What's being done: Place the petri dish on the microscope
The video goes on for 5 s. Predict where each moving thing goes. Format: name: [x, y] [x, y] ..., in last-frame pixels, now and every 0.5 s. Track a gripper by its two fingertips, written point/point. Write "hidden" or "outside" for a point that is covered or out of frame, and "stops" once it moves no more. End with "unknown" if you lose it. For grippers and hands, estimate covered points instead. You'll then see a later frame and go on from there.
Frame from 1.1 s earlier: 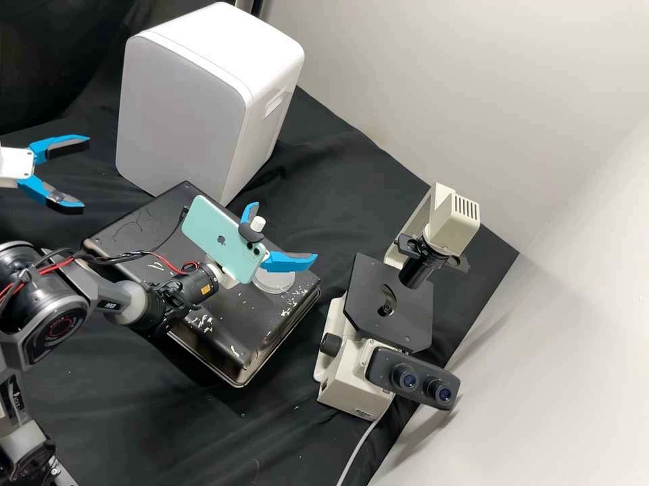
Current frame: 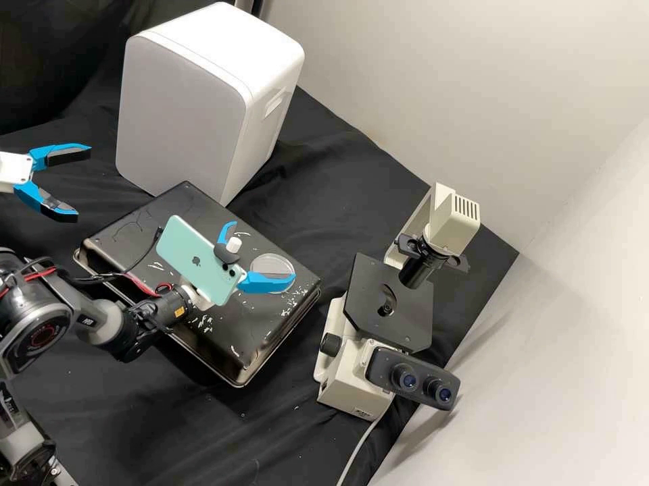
right gripper: [236, 223]/[295, 276] [237, 238]/[293, 293] [240, 249]/[294, 305] [249, 245]/[302, 299] [253, 242]/[306, 296] [253, 242]/[306, 294] [254, 241]/[306, 293] [256, 242]/[304, 291] [265, 245]/[302, 287] [268, 248]/[303, 287] [270, 248]/[304, 288]

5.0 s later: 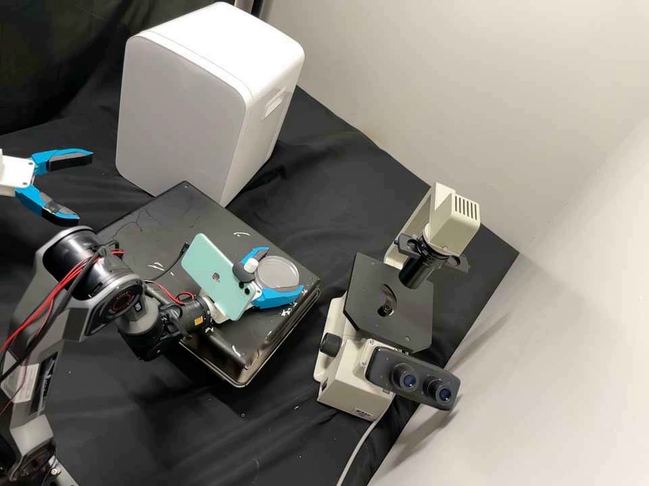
clear petri dish: [277, 274] [282, 276] [287, 277] [297, 279] [310, 282] [329, 289] [344, 296] [355, 300] [372, 306] [380, 307] [383, 307]
right gripper: [270, 248]/[304, 288] [275, 247]/[310, 290] [281, 246]/[316, 292] [291, 247]/[325, 295] [304, 249]/[337, 298] [327, 257]/[357, 306] [342, 265]/[370, 315] [353, 269]/[380, 317] [372, 275]/[397, 324] [381, 276]/[404, 325] [385, 275]/[406, 324]

